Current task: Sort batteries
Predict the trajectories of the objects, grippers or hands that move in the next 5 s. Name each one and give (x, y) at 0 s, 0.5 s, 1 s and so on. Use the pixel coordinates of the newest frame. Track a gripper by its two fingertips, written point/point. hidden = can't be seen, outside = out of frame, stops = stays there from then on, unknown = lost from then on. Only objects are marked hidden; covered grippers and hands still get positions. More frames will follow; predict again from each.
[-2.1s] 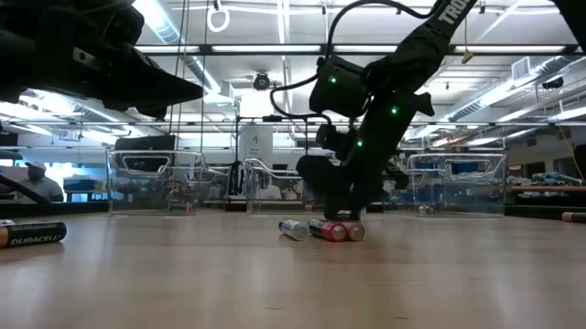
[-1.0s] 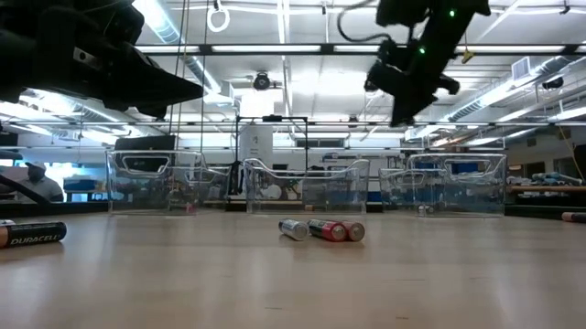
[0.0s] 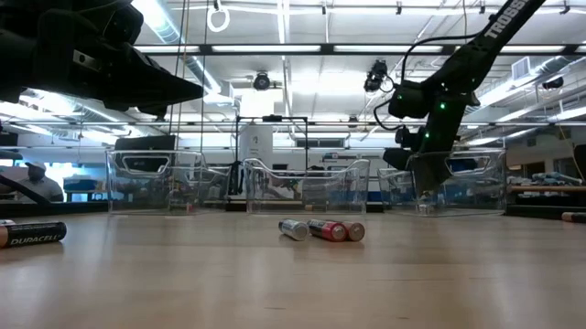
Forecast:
silver battery: (426, 195) (424, 192) (428, 209) (432, 209) (437, 209) (449, 209) (455, 209) stops
silver battery: (426, 208) (396, 207) stops
black and copper battery: hidden hidden hidden hidden hidden hidden hidden hidden hidden (509, 136) (416, 114)
robot's right gripper: (418, 200)/(424, 200) (414, 196)/(421, 196) (413, 179)/(417, 179) (446, 126)/(446, 127) (545, 131)/(545, 133) outside outside outside outside outside (403, 109)/(405, 111)

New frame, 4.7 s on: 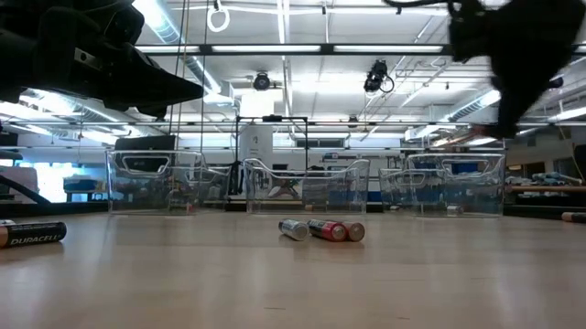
black and copper battery: (493, 131) (354, 103) (305, 130) (321, 187) (317, 200) (314, 197) (308, 196) (312, 200) (316, 206) stops
robot's right gripper: (497, 135)/(497, 137) (353, 106)/(355, 108) (308, 135)/(309, 135) (324, 191)/(325, 190) (321, 197)/(323, 197) (317, 196)/(318, 196) (304, 195)/(304, 194) (313, 195)/(315, 195) (310, 192)/(314, 194) (307, 191)/(312, 193) (303, 207)/(308, 209)

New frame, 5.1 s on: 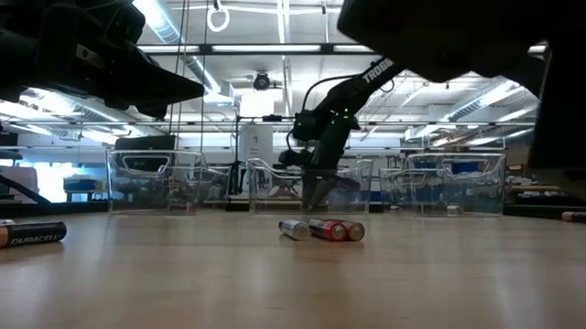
robot's left gripper: (203, 91)/(202, 91) (203, 91)/(202, 91) (203, 91)/(202, 91) (213, 99)/(213, 98) (220, 100)/(219, 99) (235, 89)/(234, 88) (244, 128)/(243, 127) (263, 167)/(259, 167) (294, 193)/(271, 194) (294, 213)/(271, 218) (299, 229)/(274, 235)
robot's right gripper: (304, 206)/(308, 208) (303, 206)/(312, 209) (307, 151)/(310, 153) (311, 89)/(311, 89) (324, 125)/(324, 125) (354, 144)/(354, 144) (349, 135)/(349, 135) (350, 136)/(350, 136) stops

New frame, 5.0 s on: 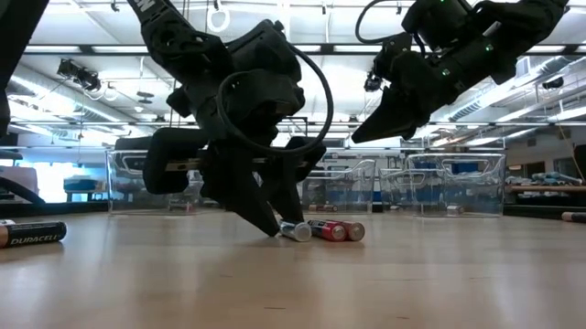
silver battery: (295, 230) (298, 231) (288, 228) (294, 173) (315, 132) (335, 116) (342, 109) stops
robot's left gripper: (299, 229)/(274, 235) (284, 233)/(273, 236) (277, 231)/(270, 232) (273, 169)/(267, 170) (310, 131)/(308, 128) (322, 123)/(321, 121) (327, 117)/(326, 115) (330, 113)/(329, 111) (330, 112)/(329, 110) (330, 113)/(329, 111) (335, 109)/(333, 105)
robot's right gripper: (352, 139)/(352, 140) (352, 139)/(352, 140) (352, 139)/(352, 139) (350, 131)/(350, 132) (343, 98)/(343, 102) (347, 89)/(347, 100) (348, 99)/(349, 106) (350, 107)/(350, 110) (348, 100)/(348, 106) (346, 101)/(346, 105) (343, 104)/(344, 107)

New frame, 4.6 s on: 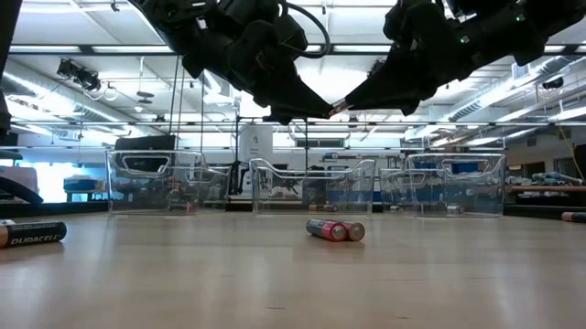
silver battery: (343, 106) (346, 109) (349, 111) (396, 143) (419, 188) (421, 207) stops
robot's left gripper: (330, 114)/(328, 110) (335, 111)/(333, 108) (315, 96)/(314, 93) (259, 87)/(258, 84) (252, 90)/(251, 87) (252, 92)/(251, 89) (252, 91)/(251, 88) (252, 91)/(251, 87) (252, 91)/(251, 87) (252, 93)/(250, 89) (251, 96)/(249, 92)
robot's right gripper: (346, 101)/(346, 105) (341, 101)/(341, 104) (355, 108)/(356, 109) (404, 136)/(406, 135) (418, 193)/(421, 193) (419, 205)/(424, 204) (423, 193)/(428, 191) (445, 142)/(446, 142) (543, 164)/(543, 164) (524, 161)/(524, 161) (548, 195)/(548, 195)

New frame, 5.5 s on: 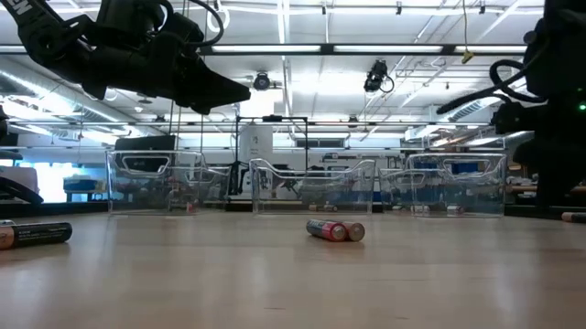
silver battery: (455, 209) (455, 209) (455, 209) (455, 209) (454, 209) (450, 209) (442, 209) stops
silver battery: (398, 207) (398, 207) (398, 207) (398, 207) (398, 207) (394, 207) (386, 207) stops
black and copper battery: (580, 218) (580, 218) (580, 218) (580, 218) (580, 218) (580, 218) (580, 218) (580, 218) (580, 218) (573, 217) (561, 217)
clear plastic bin: (444, 186) (444, 186) (444, 186) (444, 186) (443, 186) (439, 186) (431, 186) stops
robot's right gripper: (544, 208)/(544, 208) (555, 168)/(555, 168) (557, 157)/(557, 157) (558, 165)/(558, 165) (512, 161)/(512, 161) (481, 172)/(481, 172) (473, 152)/(473, 152) (544, 145)/(544, 145) (577, 183)/(576, 183) (577, 200)/(577, 200) outside

